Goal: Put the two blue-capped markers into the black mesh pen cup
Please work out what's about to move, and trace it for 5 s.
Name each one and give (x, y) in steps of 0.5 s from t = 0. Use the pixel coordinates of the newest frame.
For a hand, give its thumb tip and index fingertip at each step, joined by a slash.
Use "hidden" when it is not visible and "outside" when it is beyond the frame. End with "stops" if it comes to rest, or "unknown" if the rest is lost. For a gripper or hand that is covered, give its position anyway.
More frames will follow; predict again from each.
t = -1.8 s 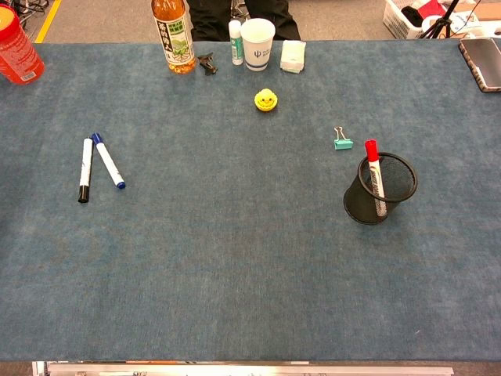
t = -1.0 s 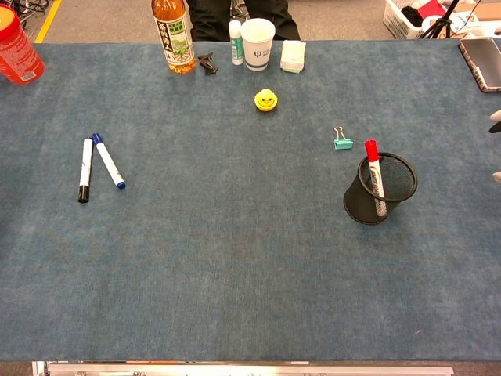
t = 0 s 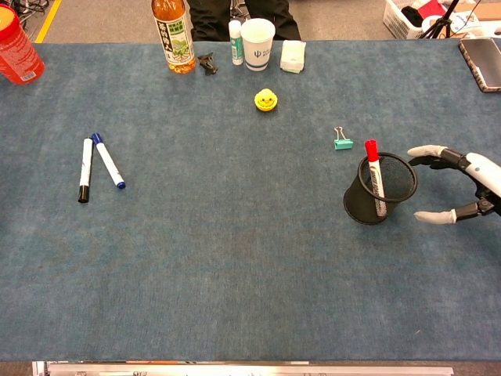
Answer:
black mesh pen cup: (380, 189) (380, 189) (374, 186) (364, 179) (359, 169) (374, 150) (397, 144) (411, 144) stops
red-capped marker: (376, 178) (376, 178) (371, 175) (357, 170) (349, 161) (366, 140) (387, 135) (399, 136) stops
left robot hand: outside outside outside outside outside outside (6, 126)/(23, 92) (31, 166)/(49, 145) (44, 187)/(61, 171) (73, 192)/(92, 180) (75, 193)/(96, 183)
right robot hand: (415, 215)/(409, 153) (393, 211)/(384, 148) (379, 213)/(369, 148) (364, 207)/(358, 148) (354, 197)/(352, 142) (369, 180)/(370, 121) (390, 174)/(393, 115) (403, 174)/(408, 115) (402, 177)/(406, 117) (403, 177)/(408, 116) (403, 175)/(409, 114)

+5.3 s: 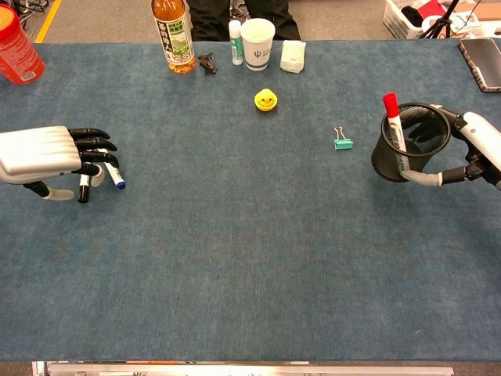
black mesh pen cup: (410, 143) (410, 140) (412, 139) (413, 139) (416, 138) (417, 138) (417, 137) (408, 136) (384, 130) (342, 123) (289, 119)
red-capped marker: (397, 134) (397, 132) (398, 132) (400, 130) (403, 129) (404, 130) (404, 128) (395, 128) (370, 122) (328, 116) (276, 113)
black-capped marker: (85, 170) (85, 170) (85, 171) (83, 171) (86, 170) (85, 170) (86, 169) (88, 164) (93, 149) (93, 119) (85, 78)
left robot hand: (73, 194)/(94, 185) (70, 195)/(90, 185) (68, 197)/(88, 187) (71, 199)/(86, 190) (79, 197)/(90, 189) (81, 197)/(90, 189) (85, 196)/(90, 187) (89, 188)/(92, 177) (94, 161)/(92, 147) (93, 123)/(88, 107) (85, 78)/(74, 54)
right robot hand: (402, 173)/(406, 113) (402, 172)/(407, 111) (402, 172)/(408, 110) (403, 170)/(410, 108) (406, 170)/(413, 107) (407, 170)/(415, 108) (407, 169)/(415, 106) (398, 168)/(405, 105) (376, 162)/(377, 99) (337, 154)/(333, 93) (290, 150)/(280, 92)

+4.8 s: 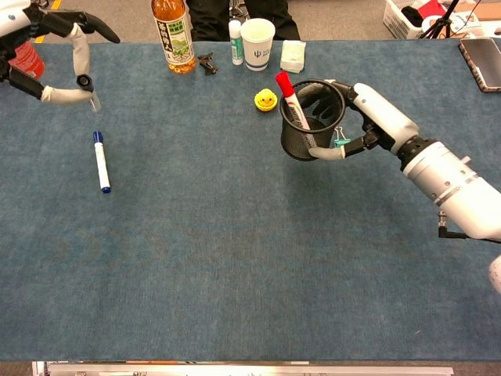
black mesh pen cup: (312, 120) (258, 118) (215, 116) (181, 117) (159, 119) (153, 121) (155, 122) (176, 112) (230, 92) (266, 78) (279, 70)
red-capped marker: (297, 113) (246, 113) (203, 110) (171, 109) (150, 111) (148, 110) (150, 112) (163, 103) (217, 83) (253, 66) (266, 56)
black-capped marker: (89, 92) (81, 60) (91, 44) (116, 44) (139, 52) (150, 69) (158, 94) (171, 110) (222, 94) (258, 80) (270, 71)
left robot hand: (91, 95)/(82, 74) (80, 56)/(65, 28) (86, 33)/(68, 2) (108, 27)/(91, 0) (133, 34)/(119, 3) (147, 49)/(137, 20) (143, 58)/(147, 32) (119, 56)/(127, 7) (63, 56)/(75, 16) (50, 98)/(67, 69) (64, 144)/(84, 123)
right robot hand: (309, 151)/(301, 92) (261, 149)/(249, 91) (220, 146)/(207, 89) (186, 146)/(176, 90) (163, 148)/(154, 93) (157, 150)/(149, 94) (161, 152)/(151, 95) (180, 143)/(171, 86) (230, 125)/(222, 65) (264, 113)/(257, 48) (277, 107)/(270, 37)

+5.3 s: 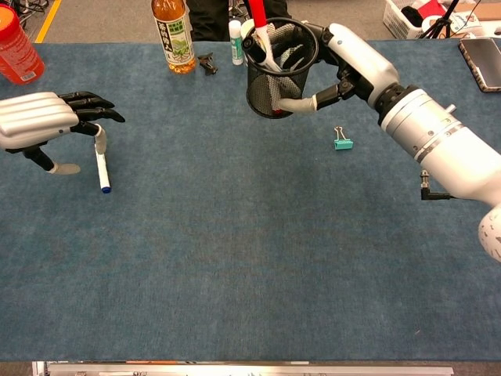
black mesh pen cup: (280, 67) (284, 70) (288, 70) (289, 71) (287, 72) (287, 73) (290, 72) (293, 70) (295, 69) (282, 82) (259, 99)
red-capped marker: (268, 52) (270, 56) (275, 57) (275, 57) (274, 59) (275, 60) (277, 59) (280, 57) (281, 55) (270, 69) (249, 88)
black-capped marker: (272, 68) (274, 71) (278, 72) (279, 72) (278, 73) (278, 74) (281, 72) (284, 70) (286, 68) (274, 81) (252, 100)
blue-capped marker: (102, 162) (102, 162) (102, 162) (101, 162) (98, 163) (95, 164) (95, 165) (96, 163) (95, 156) (91, 127) (80, 81)
left robot hand: (79, 169)/(100, 152) (91, 176)/(111, 163) (93, 183)/(112, 172) (93, 186)/(110, 176) (92, 186)/(106, 177) (92, 187)/(102, 179) (93, 188)/(102, 181) (96, 186)/(103, 179) (96, 178)/(103, 170) (91, 148)/(96, 136) (84, 96)/(82, 79)
right robot hand: (278, 103)/(272, 34) (281, 105)/(275, 36) (285, 105)/(279, 38) (286, 105)/(280, 38) (285, 106)/(278, 40) (285, 107)/(279, 41) (287, 105)/(282, 40) (290, 103)/(285, 38) (291, 102)/(287, 36) (280, 114)/(274, 51) (260, 130)/(251, 71)

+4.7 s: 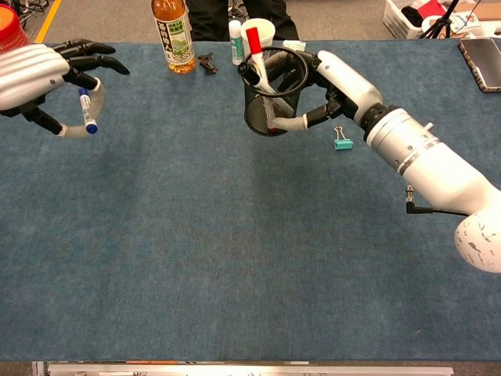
black mesh pen cup: (273, 91) (250, 105) (220, 107) (196, 107) (188, 108) (182, 111) (189, 113) (234, 112) (256, 123) (246, 141) (237, 157)
red-capped marker: (262, 79) (240, 94) (209, 98) (186, 99) (179, 99) (172, 101) (179, 102) (224, 101) (247, 112) (239, 132) (228, 150)
black-capped marker: (266, 91) (243, 106) (212, 109) (189, 109) (180, 109) (174, 112) (180, 114) (225, 113) (248, 123) (240, 143) (232, 159)
blue-capped marker: (88, 110) (74, 62) (71, 28) (86, 23) (116, 38) (153, 60) (188, 107) (239, 113) (261, 122) (251, 141) (242, 157)
left robot hand: (88, 131)/(92, 117) (81, 74)/(74, 53) (75, 33)/(61, 8) (81, 18)/(69, 1) (115, 35)/(106, 6) (153, 54)/(145, 27) (166, 70)/(189, 18) (152, 86)/(184, 16) (135, 101)/(171, 26) (129, 112)/(167, 38) (131, 119)/(170, 45)
right robot hand: (273, 122)/(265, 61) (251, 135)/(241, 78) (222, 136)/(213, 81) (199, 136)/(190, 81) (190, 137)/(182, 81) (184, 140)/(176, 85) (191, 143)/(183, 86) (236, 142)/(226, 84) (258, 152)/(248, 95) (249, 169)/(240, 117) (245, 183)/(231, 131)

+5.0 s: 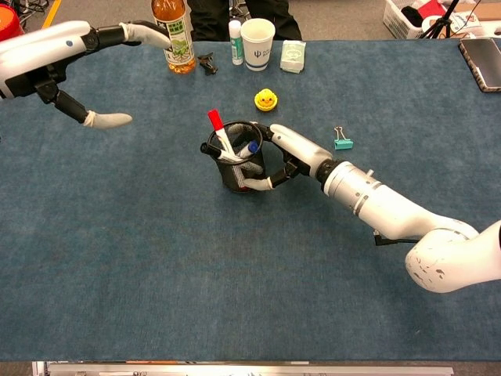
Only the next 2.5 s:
black mesh pen cup: (237, 157) (245, 155) (250, 155) stops
red-capped marker: (228, 150) (230, 150) (243, 145) stops
blue-capped marker: (242, 157) (246, 157) (257, 153) stops
left robot hand: (131, 119)/(170, 45) (142, 125)/(183, 56) (146, 127)/(188, 59) (119, 106)/(150, 36) outside outside
right robot hand: (245, 183)/(231, 131) (250, 184)/(240, 117) (270, 181)/(261, 110) (353, 127)/(338, 72) outside outside

